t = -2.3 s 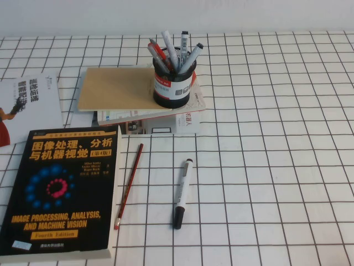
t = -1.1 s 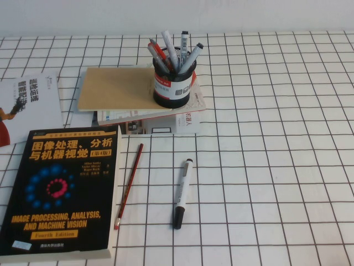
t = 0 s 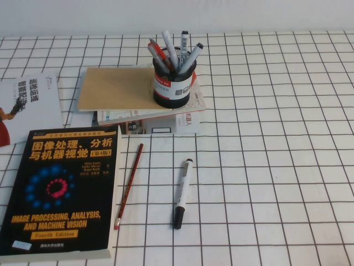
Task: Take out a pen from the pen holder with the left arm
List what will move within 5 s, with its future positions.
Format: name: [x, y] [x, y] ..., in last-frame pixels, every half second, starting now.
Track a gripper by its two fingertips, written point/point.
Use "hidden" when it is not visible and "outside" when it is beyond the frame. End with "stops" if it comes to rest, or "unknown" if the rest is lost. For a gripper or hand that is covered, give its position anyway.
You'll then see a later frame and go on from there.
black robot gripper: outside [7, 112]/[38, 110] [58, 87]/[87, 86] [111, 52]/[139, 54] [128, 45]/[153, 45] [136, 51]/[157, 49] [142, 52]/[157, 50] [144, 48]/[156, 48] [146, 46]/[159, 45] [149, 46]/[159, 46] [151, 46]/[158, 47]

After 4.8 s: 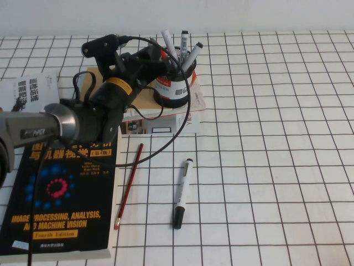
silver gray pen: [165, 68] [165, 67] [167, 45] [148, 15] [111, 59] [108, 121] [129, 160] [146, 191] [148, 191] [161, 191] [163, 191]
black robot gripper: [151, 47]/[158, 48] [152, 44]/[158, 46] [154, 19]/[162, 21] outside [93, 57]/[100, 59] [106, 82]/[113, 85] [128, 126]/[135, 127] [145, 160]/[153, 161] [142, 158]/[152, 160] [130, 143]/[147, 146] [99, 132]/[123, 134]

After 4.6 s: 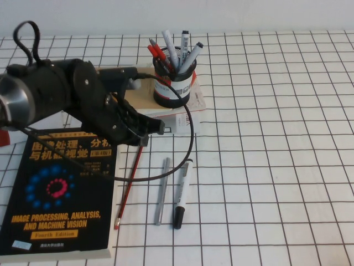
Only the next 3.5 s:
black robot gripper: [128, 140]/[145, 143] [91, 130]/[118, 132] [38, 191]/[76, 188] [19, 251]/[57, 245] outside outside outside outside

